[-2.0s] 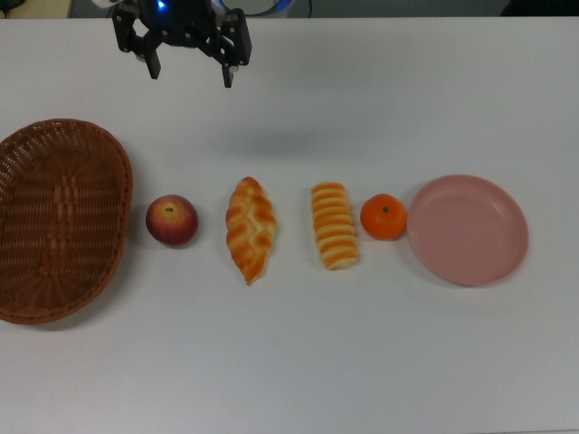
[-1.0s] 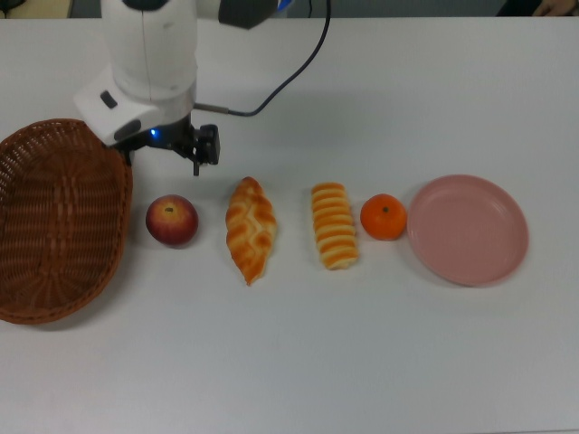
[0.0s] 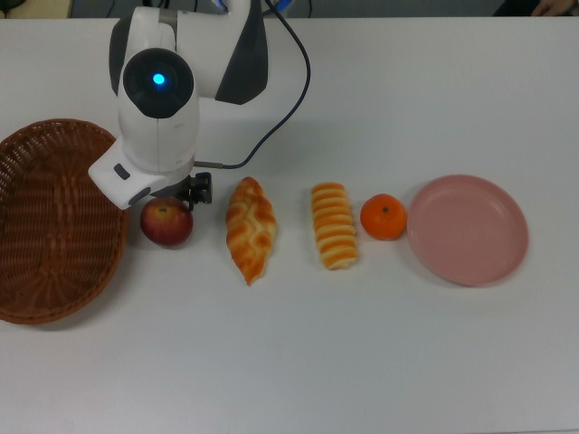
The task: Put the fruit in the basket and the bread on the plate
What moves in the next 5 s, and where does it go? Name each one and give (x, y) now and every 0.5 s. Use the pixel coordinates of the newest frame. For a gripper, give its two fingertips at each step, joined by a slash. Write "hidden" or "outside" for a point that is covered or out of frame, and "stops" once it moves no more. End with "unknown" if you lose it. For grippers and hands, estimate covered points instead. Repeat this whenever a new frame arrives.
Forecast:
red apple: (166, 221) (166, 222) (168, 221) (177, 217) (59, 205) (31, 252) (57, 277) (61, 274) stops
gripper: (133, 200)/(188, 206) (139, 207)/(189, 211) (143, 209)/(186, 212) (159, 201)/(206, 207) (41, 180)/(90, 194) (12, 232)/(59, 245) (15, 233)/(74, 250) (111, 219)/(170, 230) (260, 216)/(317, 220) (231, 202)/(282, 211) (218, 200)/(258, 209)

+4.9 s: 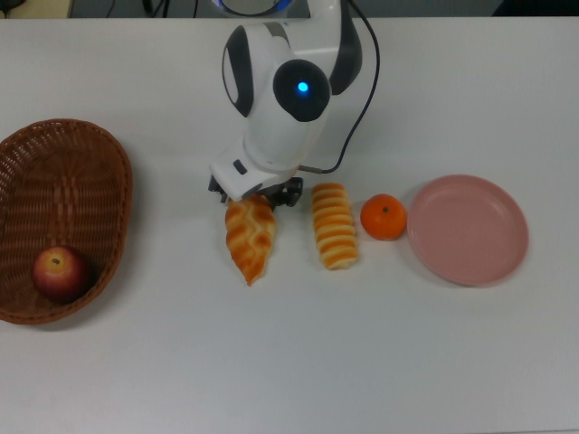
pointed braided bread: (251, 230) (223, 237) (258, 232) (378, 228) (459, 237) stops
orange tangerine: (384, 217) (384, 217) (384, 217) (384, 217) (384, 217) (384, 217) (384, 217) (384, 217) (378, 220) (373, 225) (366, 227)
gripper: (225, 199)/(271, 208) (213, 205)/(233, 210) (234, 197)/(246, 199) (366, 192)/(373, 192) (434, 211)/(441, 210) (429, 211)/(454, 209) (401, 177)/(453, 178) (357, 188)/(408, 193) (349, 198)/(399, 203) (353, 213)/(389, 216) (354, 217)/(393, 220)

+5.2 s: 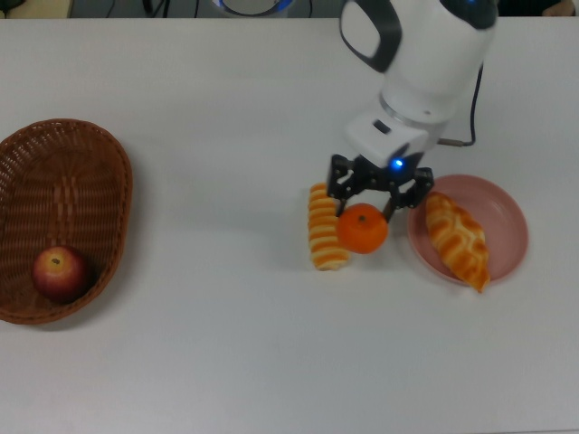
orange tangerine: (362, 228) (189, 192) (57, 193) (44, 220) (52, 227) stops
striped bread roll: (328, 226) (328, 226) (328, 226) (328, 226) (328, 226) (328, 226) (328, 226) (328, 227) (372, 213) (466, 199) (478, 207)
gripper: (340, 213)/(382, 219) (137, 161)/(183, 171) (46, 185)/(86, 198) (19, 190)/(70, 206) (204, 202)/(261, 199) (298, 208)/(350, 200) (295, 217)/(342, 211) (314, 216)/(335, 215) (350, 207)/(359, 206) (462, 184)/(470, 182) (460, 195)/(471, 192)

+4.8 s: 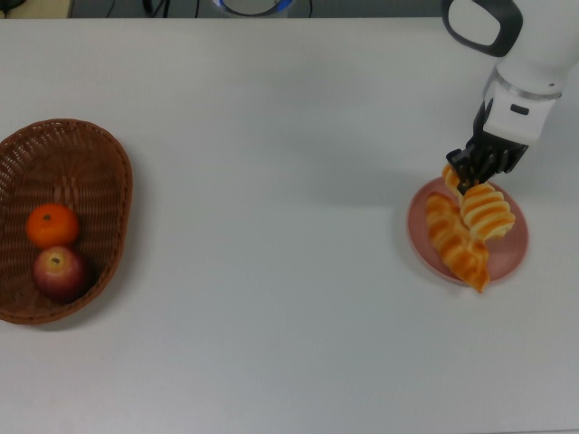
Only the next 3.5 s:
striped bread roll: (479, 203) (475, 211) (488, 209) stops
gripper: (466, 192)/(471, 191) (454, 194)/(482, 188) (414, 168)/(478, 171) (250, 130)/(313, 145) (200, 80)/(261, 98) (185, 58)/(251, 66) (186, 64)/(252, 71) (180, 63)/(245, 71)

